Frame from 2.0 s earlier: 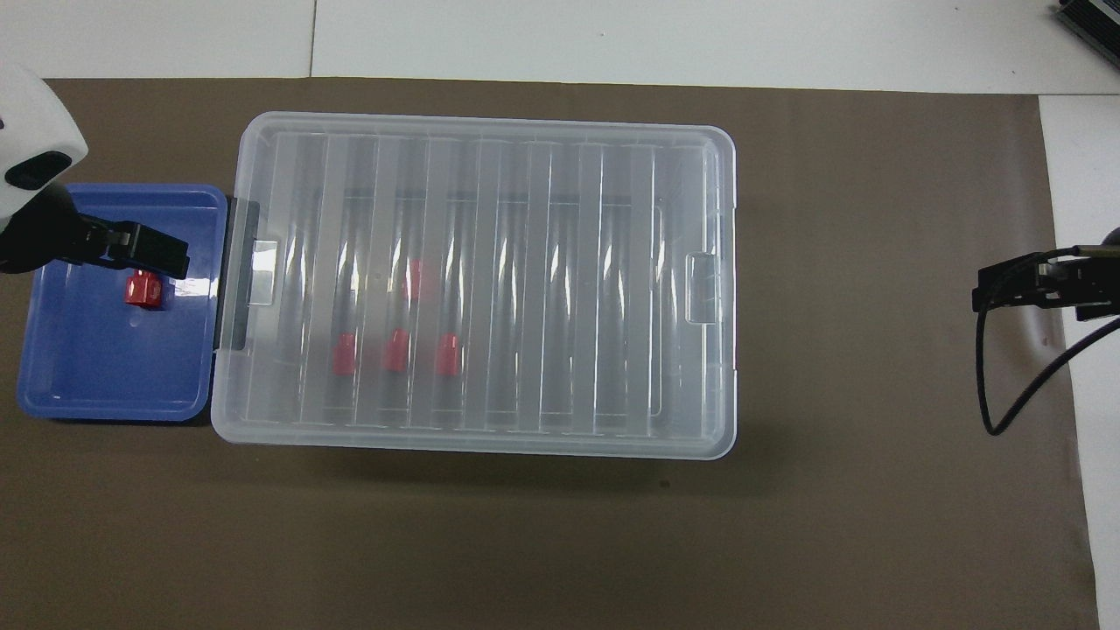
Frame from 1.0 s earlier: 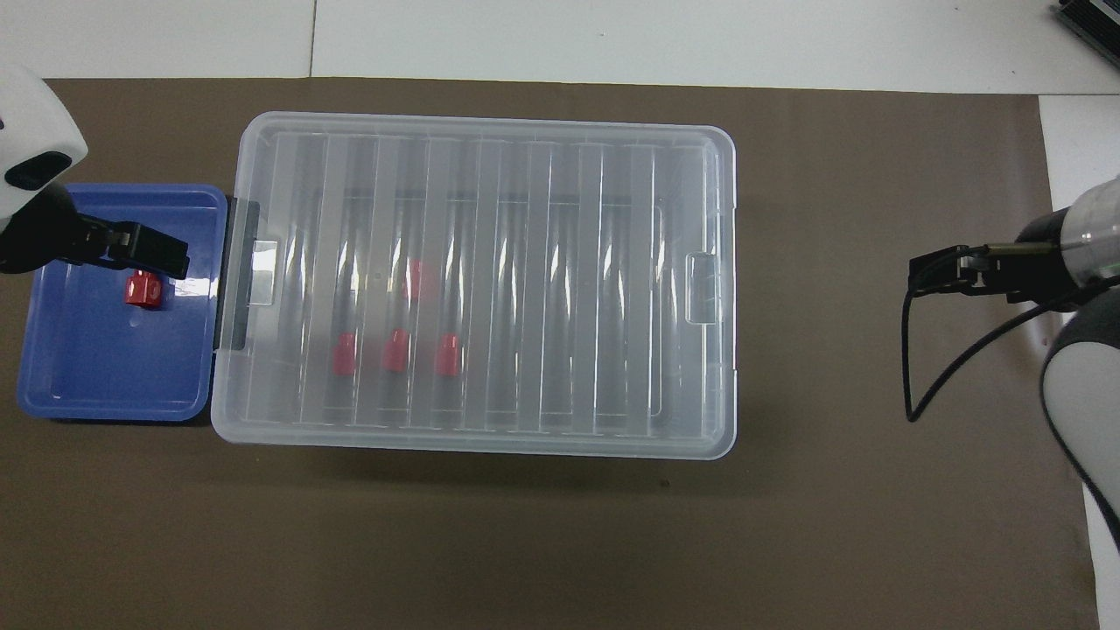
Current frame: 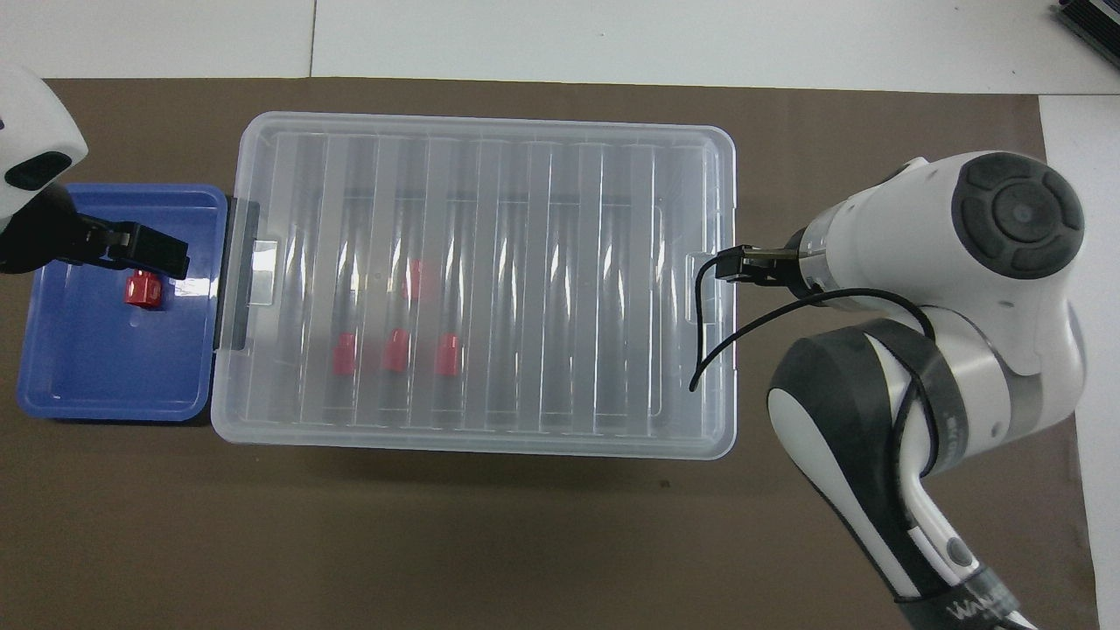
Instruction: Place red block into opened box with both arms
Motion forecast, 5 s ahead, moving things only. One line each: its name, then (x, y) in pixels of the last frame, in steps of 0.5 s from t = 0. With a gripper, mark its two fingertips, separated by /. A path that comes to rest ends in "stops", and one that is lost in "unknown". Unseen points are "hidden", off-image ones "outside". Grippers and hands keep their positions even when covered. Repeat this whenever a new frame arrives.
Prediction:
clear ribbed plastic lid: (479, 285) (479, 285) (479, 285) (504, 285) (573, 285) (623, 287) (663, 290) (667, 290) (671, 290) (691, 292) (707, 294)
robot's left gripper: (175, 264)/(79, 253) (143, 261)/(45, 254) (115, 265)/(15, 261) (151, 254)/(57, 242) (112, 264)/(29, 241) (108, 285)/(35, 264) (111, 288)/(36, 270) (145, 294)/(77, 282) (157, 289)/(93, 283) (158, 287)/(99, 282) (147, 284)/(121, 281)
robot's right gripper: (801, 278)/(724, 270) (777, 280)/(704, 273) (793, 278)/(720, 273) (832, 269)/(760, 270) (881, 261)/(808, 268) (930, 267)/(860, 278) (959, 270)/(891, 287) (958, 287)/(889, 305) (969, 291)/(902, 311) (995, 289)/(932, 315) (997, 288)/(933, 315)

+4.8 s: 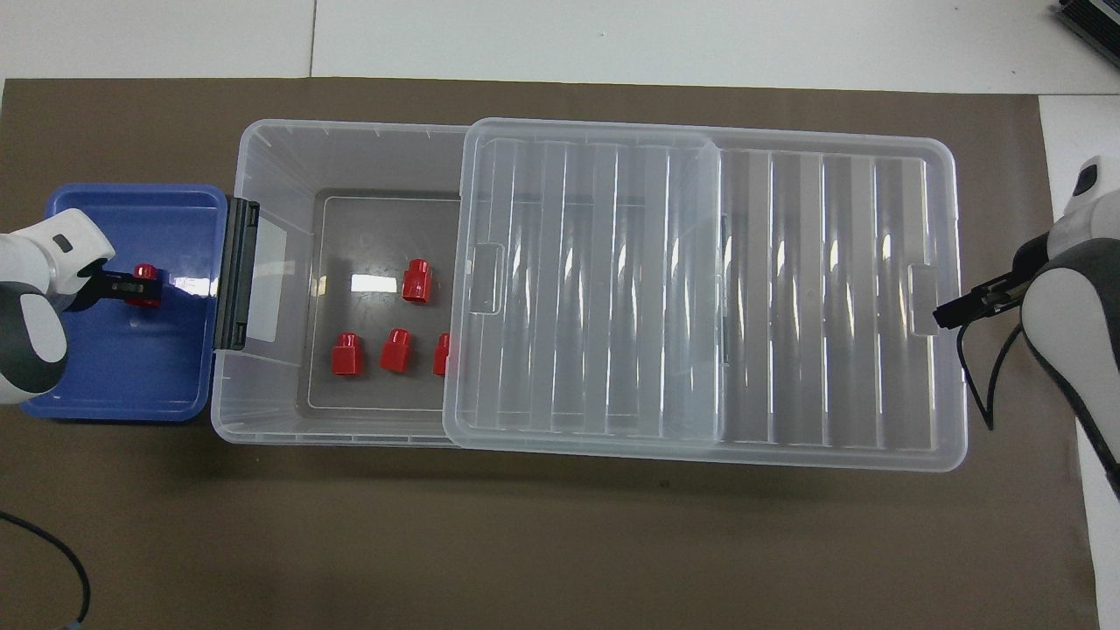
red block: (143, 287) (125, 275) (106, 262) (128, 255) (224, 246) (298, 246) (328, 257) (348, 261) (355, 259) stops
robot's left gripper: (152, 285)/(111, 281) (147, 283)/(124, 281) (123, 265)/(99, 263) (102, 252)/(74, 254) (234, 235)/(208, 246) (325, 216)/(298, 224) (335, 247)/(309, 252) (353, 260)/(328, 262) (360, 254)/(337, 255) stops
robot's right gripper: (999, 290)/(935, 316) (991, 294)/(921, 318) (982, 318)/(895, 320) (1039, 296)/(944, 286) (1043, 309)/(948, 297) (1041, 311)/(946, 302) (1043, 309)/(948, 304) (1052, 307)/(955, 301) (1056, 294)/(959, 286) stops

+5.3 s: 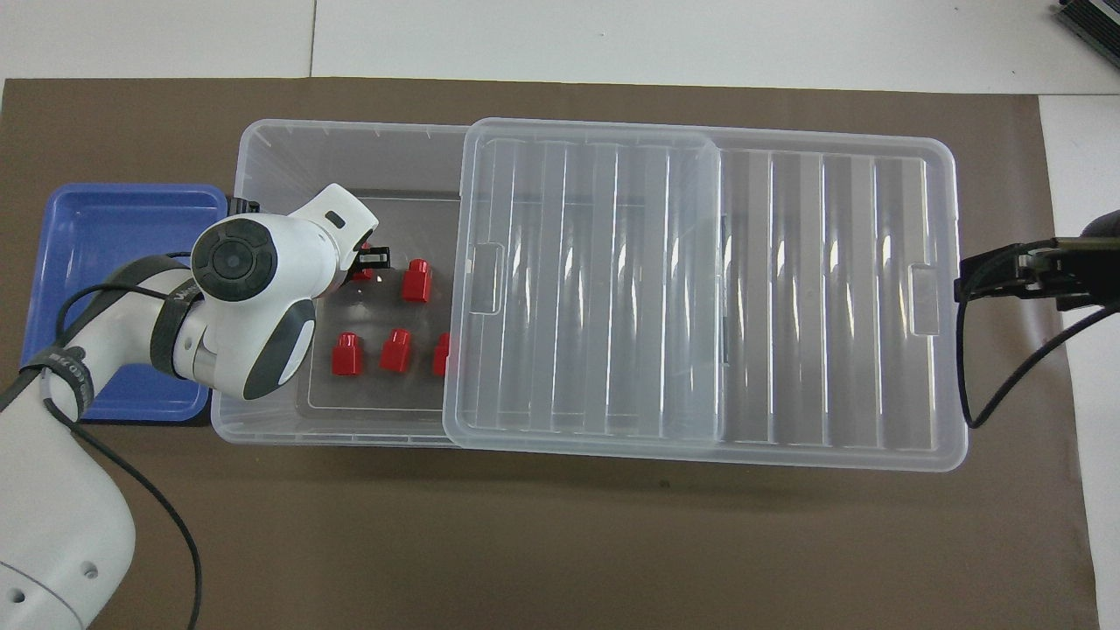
robot's left gripper: (365, 254)/(342, 256) (375, 253)/(320, 256) (376, 248)/(317, 253) (367, 240)/(302, 248) (325, 239)/(248, 254) (221, 237)/(130, 244) (86, 261)/outside (87, 267)/outside (31, 278)/outside stops

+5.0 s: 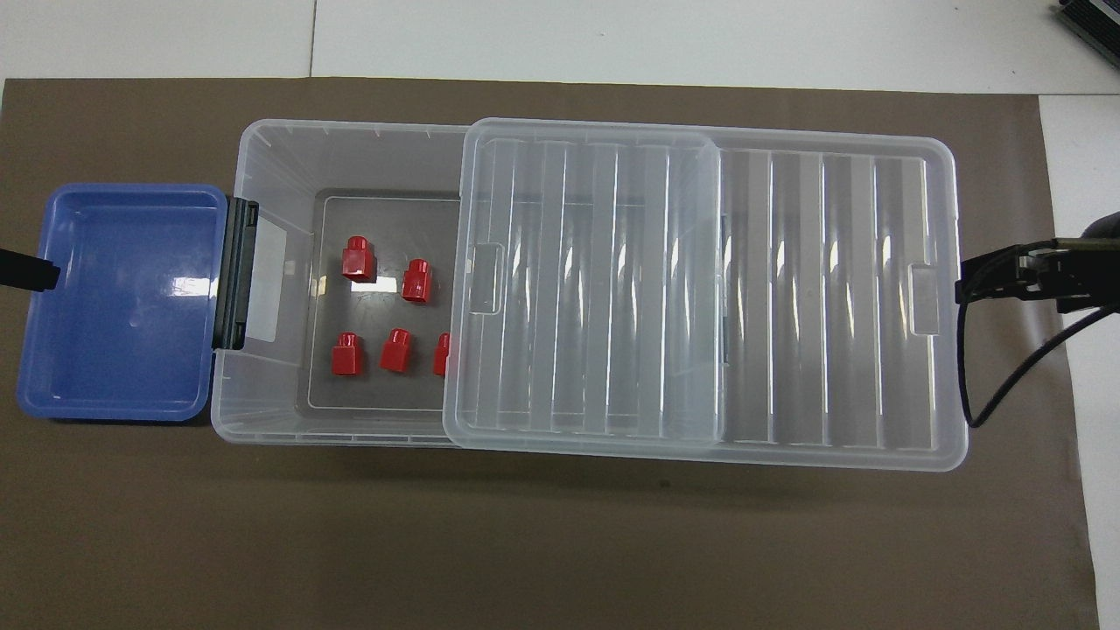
robot's right gripper: (1053, 299)/(958, 291) (1052, 299)/(956, 291) (1052, 299)/(956, 291) (1052, 299)/(956, 291) (1052, 299)/(957, 291) (1051, 299)/(955, 291) (1052, 290)/(978, 281) (1020, 267)/(1018, 266) (988, 244)/(987, 244) (961, 240)/(960, 240) (931, 238)/(930, 238)

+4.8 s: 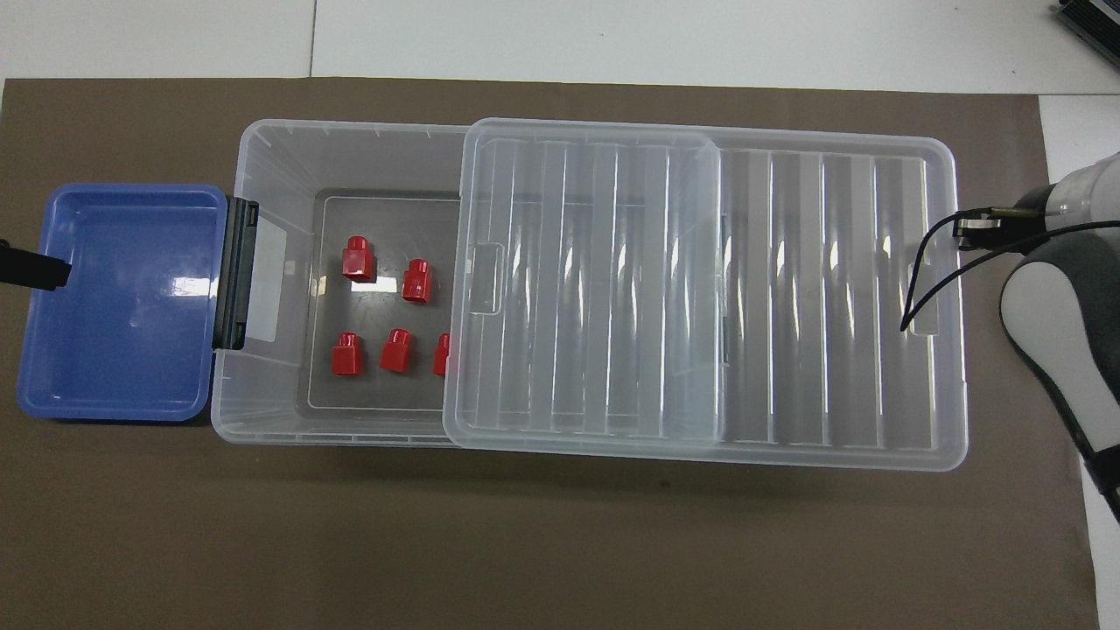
clear ribbed plastic lid: (707, 294) (671, 292) (635, 289) (604, 289) (567, 287) (514, 285) (495, 285) (483, 285) stops
robot's left gripper: (54, 271)/outside (61, 266)/outside (68, 261)/outside (69, 260)/outside (70, 259)/outside (80, 259)/outside (84, 256)/outside (119, 252)/(24, 232) (124, 273)/(32, 255) stops
robot's right gripper: (944, 238)/(943, 238) (907, 237)/(907, 237) (886, 237)/(885, 237) (831, 241)/(831, 242) (787, 249)/(786, 249) (756, 256)/(755, 256) (741, 260)/(740, 261) (758, 251)/(757, 251) (876, 247)/(849, 250) (990, 265)/(908, 264) (1045, 279)/(956, 276)

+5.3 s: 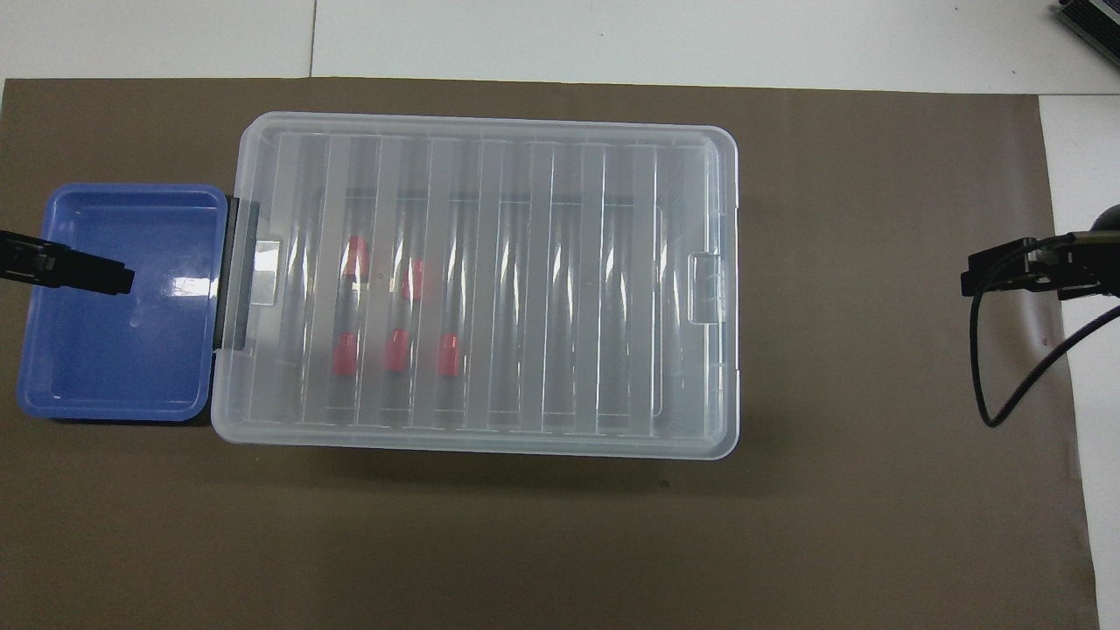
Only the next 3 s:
robot's left gripper: (119, 278)/(27, 260) (119, 278)/(26, 260) (119, 278)/(26, 261) (119, 278)/(26, 261) (118, 278)/(26, 261) (102, 287)/(7, 281) (124, 301)/(25, 300)

